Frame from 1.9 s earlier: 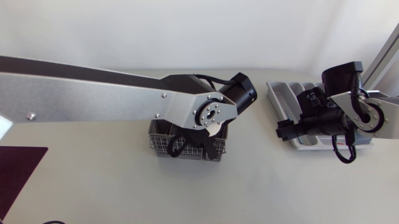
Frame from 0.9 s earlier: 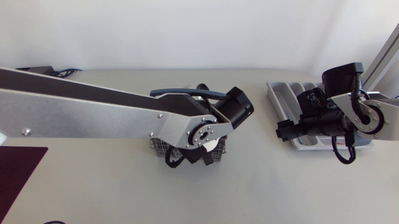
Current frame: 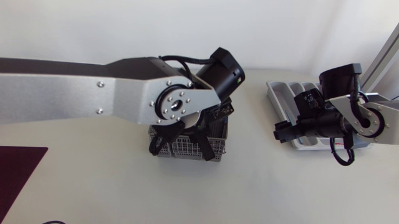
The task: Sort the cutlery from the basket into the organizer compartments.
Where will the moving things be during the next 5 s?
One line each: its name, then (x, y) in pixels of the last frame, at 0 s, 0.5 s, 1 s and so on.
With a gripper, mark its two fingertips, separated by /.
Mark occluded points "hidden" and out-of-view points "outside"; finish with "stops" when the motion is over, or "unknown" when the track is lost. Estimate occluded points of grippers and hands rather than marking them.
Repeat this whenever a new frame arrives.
robot's left gripper: (196, 127)/(197, 130) (202, 119)/(212, 133) (201, 126)/(213, 143) (201, 123)/(213, 139) (196, 121)/(208, 136) (192, 119)/(204, 134) (186, 121)/(194, 133) (186, 127)/(188, 129) (187, 123)/(187, 125) (186, 109)/(187, 110) (199, 87)/(200, 89)
robot's right gripper: (275, 131)/(297, 124) (272, 130)/(294, 122) (272, 130)/(295, 122) (272, 130)/(294, 122) (272, 130)/(294, 122) (272, 130)/(295, 121) (272, 130)/(295, 121) (272, 132)/(295, 123) (272, 132)/(295, 123) (272, 129)/(295, 120) (260, 123)/(284, 104)

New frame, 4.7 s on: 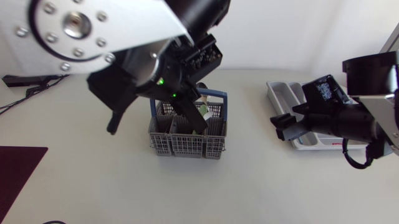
metal teaspoon: hidden hidden (236, 123) (237, 123) (238, 123) (239, 125) (250, 133) (298, 135) (328, 132) (334, 134) (337, 136)
robot's left gripper: (186, 97)/(187, 98) (209, 95)/(210, 97) (229, 112)/(230, 113) (232, 114)/(234, 114) (234, 115)/(235, 115) (229, 111)/(236, 114) (211, 65)/(237, 68) (180, 75)/(202, 94) (180, 94)/(196, 121) (188, 99)/(201, 129) (190, 102)/(201, 133)
robot's right gripper: (269, 121)/(293, 111) (252, 136)/(275, 112) (241, 140)/(259, 118) (232, 136)/(246, 120) (230, 126)/(237, 118) (231, 127)/(231, 126) (238, 138)/(238, 137) (288, 140)/(288, 140) (322, 137)/(322, 137) (334, 141)/(334, 141) (333, 141)/(333, 139)

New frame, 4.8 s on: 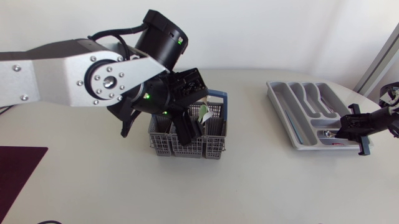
white plastic spoon: (201, 126) (201, 126) (201, 126) (201, 126) hidden hidden (201, 124) (199, 113) (198, 103) (208, 107) (216, 109)
robot's left gripper: (189, 103)/(201, 133) (190, 100)/(199, 131) (198, 106)/(205, 135) (205, 115)/(208, 127) (206, 113)/(208, 121) (209, 118)/(210, 120) (207, 120)/(208, 121) (203, 96)/(203, 96) (198, 91)/(198, 92) (205, 74)/(205, 75) (211, 87)/(211, 87)
robot's right gripper: (335, 139)/(335, 139) (333, 144)/(332, 137) (333, 142)/(335, 120) (300, 160)/(306, 133) (292, 165)/(298, 138) (288, 168)/(295, 141) (288, 169)/(295, 142) (281, 164)/(290, 136) (267, 158)/(281, 130) (237, 123)/(254, 103) (212, 108)/(227, 97)

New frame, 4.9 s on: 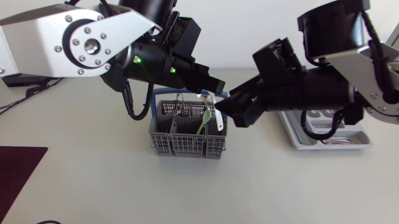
white plastic spoon: (216, 110) (218, 108) (219, 107) (220, 111) (244, 120) (292, 127) (322, 131) (347, 135) (346, 137) stops
robot's left gripper: (210, 88)/(210, 88) (213, 88)/(213, 88) (211, 88)/(211, 89) (207, 87)/(218, 90) (181, 40)/(207, 45) (178, 60)/(196, 82) (190, 84)/(200, 114) (195, 88)/(203, 120) (196, 95)/(202, 127) (198, 100)/(204, 131) (197, 111)/(201, 141)
robot's right gripper: (214, 107)/(230, 95) (210, 103)/(220, 95) (213, 101)/(215, 100) (213, 101)/(213, 101) (230, 123)/(230, 123) (300, 130)/(300, 130) (335, 131)/(335, 131) (343, 135)/(343, 135) (340, 141)/(339, 137) (335, 140)/(335, 126) (290, 128)/(297, 112)

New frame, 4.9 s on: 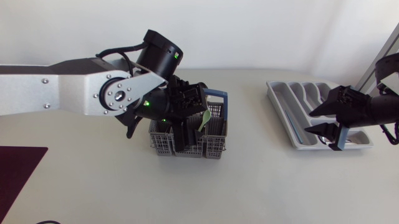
robot's left gripper: (197, 110)/(201, 140) (189, 109)/(194, 138) (192, 112)/(197, 140) (205, 113)/(215, 138) (199, 107)/(216, 128) (196, 111)/(215, 129) (201, 118)/(206, 122) (199, 127)/(202, 130) (199, 126)/(205, 132) (202, 120)/(213, 130) (206, 118)/(210, 121)
robot's right gripper: (304, 132)/(309, 117) (233, 130)/(243, 116) (219, 125)/(232, 114) (241, 128)/(255, 117) (250, 131)/(264, 120) (252, 132)/(265, 121) (252, 133)/(266, 122) (252, 135)/(266, 123) stops

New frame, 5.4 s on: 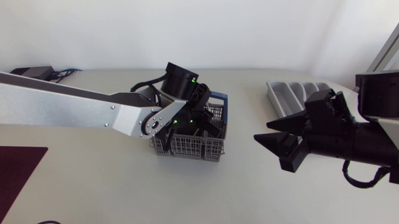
green plastic spoon: (199, 128) (199, 128) hidden (206, 113) (211, 109) (216, 126) (219, 129) (220, 130) (227, 129) (276, 114) (333, 117)
robot's left gripper: (208, 117)/(211, 119) (212, 120)/(212, 120) (210, 119)/(210, 119) (216, 107)/(216, 108) (223, 93)/(223, 93) (229, 107)/(229, 107) (232, 109)/(232, 109) (232, 109)/(232, 109) (227, 98)/(229, 98) (178, 47)/(188, 38) (145, 74)/(164, 82)
robot's right gripper: (253, 139)/(266, 126) (252, 140)/(266, 127) (252, 140)/(266, 128) (252, 141)/(266, 127) (248, 148)/(261, 127) (224, 145)/(235, 120) (216, 129)/(223, 113) (209, 129)/(211, 124) (210, 133)/(210, 133) (263, 116)/(263, 116) (326, 115)/(326, 115)

